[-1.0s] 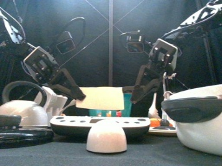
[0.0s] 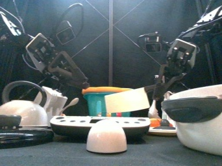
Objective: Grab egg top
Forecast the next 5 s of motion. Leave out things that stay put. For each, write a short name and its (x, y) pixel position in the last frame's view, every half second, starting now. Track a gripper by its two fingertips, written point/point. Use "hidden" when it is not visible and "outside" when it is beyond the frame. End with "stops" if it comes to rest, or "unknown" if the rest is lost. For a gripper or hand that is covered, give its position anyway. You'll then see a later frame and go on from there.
toy cleaver with black handle: (131, 99) (161, 106) (170, 116) (170, 116) (170, 117) (170, 125) hidden hidden hidden hidden hidden
left gripper: (86, 88)/(89, 86) (82, 91)/(84, 88) (81, 93)/(84, 89) (81, 94)/(84, 90) (81, 95)/(84, 91) (80, 96)/(83, 93) (81, 110)/(86, 106) (85, 121)/(92, 118) (83, 124)/(91, 120) (81, 124)/(88, 121) (79, 125)/(85, 122)
right gripper: (155, 99)/(157, 97) (188, 102)/(190, 100) (203, 112)/(206, 110) (203, 113)/(206, 111) (201, 113)/(210, 112) (196, 110)/(207, 110) (192, 110)/(202, 110) (189, 111)/(199, 111) (189, 111)/(198, 111) stops

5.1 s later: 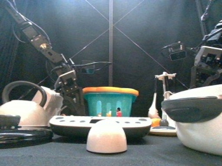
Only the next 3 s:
left gripper: (78, 125)/(84, 122) (73, 123)/(80, 122) (68, 121)/(76, 122) (62, 120)/(72, 122) (67, 121)/(71, 121) stops
right gripper: (187, 112)/(197, 112) (186, 111)/(196, 111) (185, 110)/(194, 110) stops

